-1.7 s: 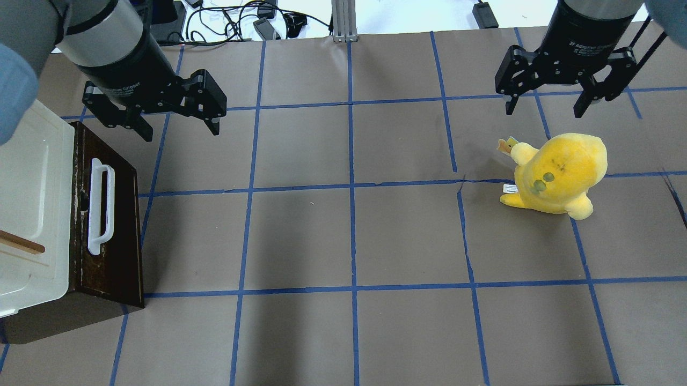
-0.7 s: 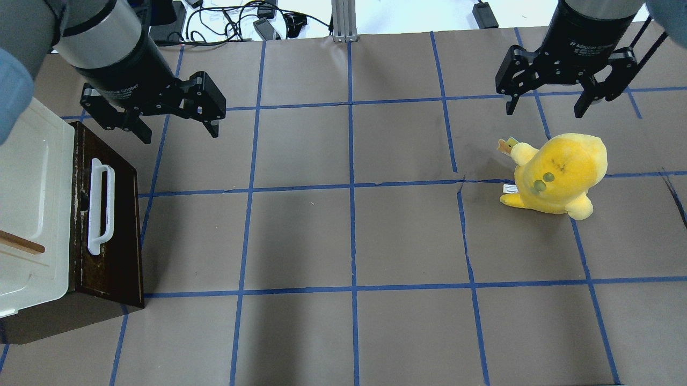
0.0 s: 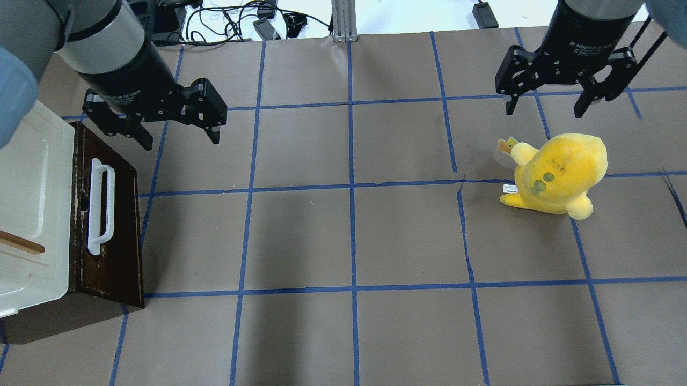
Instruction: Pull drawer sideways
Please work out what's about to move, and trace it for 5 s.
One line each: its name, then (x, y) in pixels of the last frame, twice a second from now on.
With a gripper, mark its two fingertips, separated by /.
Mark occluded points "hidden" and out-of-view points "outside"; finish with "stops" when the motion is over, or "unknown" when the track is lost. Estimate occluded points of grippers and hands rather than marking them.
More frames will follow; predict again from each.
robot's left gripper: (154, 146)/(215, 139) (166, 160)/(225, 155) (176, 198)/(230, 203) (153, 223)/(199, 241) (131, 215)/(164, 246) (106, 206)/(135, 239) (93, 206)/(122, 237) (97, 217)/(108, 228) (99, 215)/(108, 225) (103, 213)/(112, 223) (111, 211)/(120, 220)

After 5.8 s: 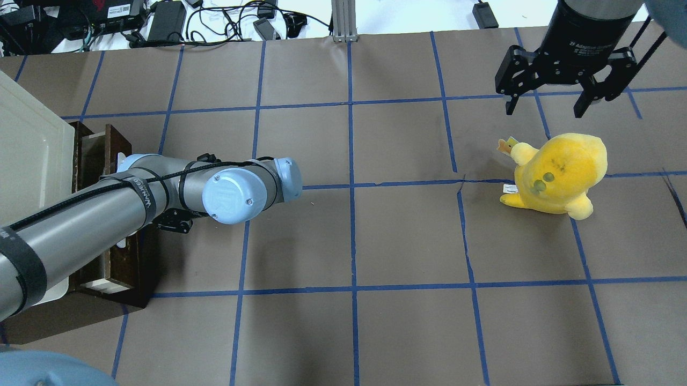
brown wooden drawer with white handle: (77, 211) (84, 210) (94, 209) (103, 207) (110, 207) stops
robot's left gripper: (122, 208)/(131, 218) (130, 205)/(138, 215) (139, 203)/(147, 214) (151, 196)/(159, 206) (158, 195)/(165, 206) (159, 192)/(169, 207) (164, 177)/(198, 206) (195, 169)/(247, 184) (176, 158)/(235, 160) (158, 153)/(219, 151) (154, 136)/(214, 133)

